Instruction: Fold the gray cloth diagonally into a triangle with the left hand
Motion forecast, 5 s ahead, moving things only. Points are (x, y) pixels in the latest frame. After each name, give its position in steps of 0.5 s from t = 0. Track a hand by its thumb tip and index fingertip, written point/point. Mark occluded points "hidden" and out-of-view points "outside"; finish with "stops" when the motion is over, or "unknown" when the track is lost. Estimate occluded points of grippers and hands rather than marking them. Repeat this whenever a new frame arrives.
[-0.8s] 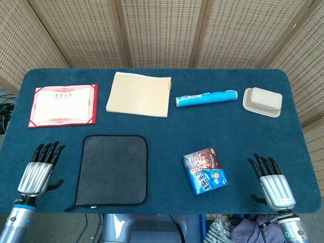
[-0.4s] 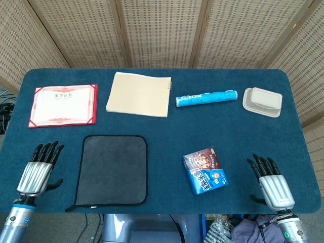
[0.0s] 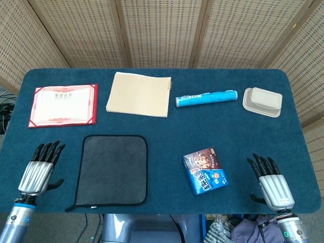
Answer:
left hand: (63, 180)/(65, 145) (67, 188)/(72, 153) (71, 199)/(76, 167) (74, 208)/(80, 180) (76, 208)/(86, 180) (79, 209)/(90, 181) (79, 209)/(92, 181) (82, 208)/(94, 182) (83, 205)/(94, 183) (83, 202)/(94, 183) (81, 201)/(92, 183)

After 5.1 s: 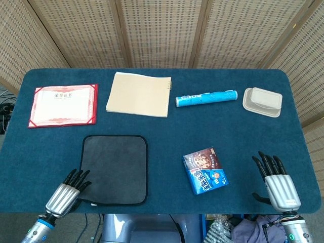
gray cloth with green underside: (113, 170) (112, 170) (112, 170) (113, 170) (114, 168) (117, 166) (121, 161) (124, 159) (125, 157) stops
left hand: (80, 200)/(91, 183) (78, 199)/(84, 187) (80, 199)/(85, 190) (82, 198)/(85, 190) (88, 186)/(91, 178) (101, 168)/(104, 159) (121, 153)/(124, 144) (131, 147)/(135, 140) (136, 145)/(140, 138) (137, 144)/(140, 138) (136, 143)/(141, 133)
right hand: (253, 193)/(253, 156) (253, 193)/(252, 156) (252, 194)/(252, 157) (252, 194)/(251, 157) (251, 195)/(250, 158) (254, 193)/(254, 156) (257, 191)/(259, 154) stops

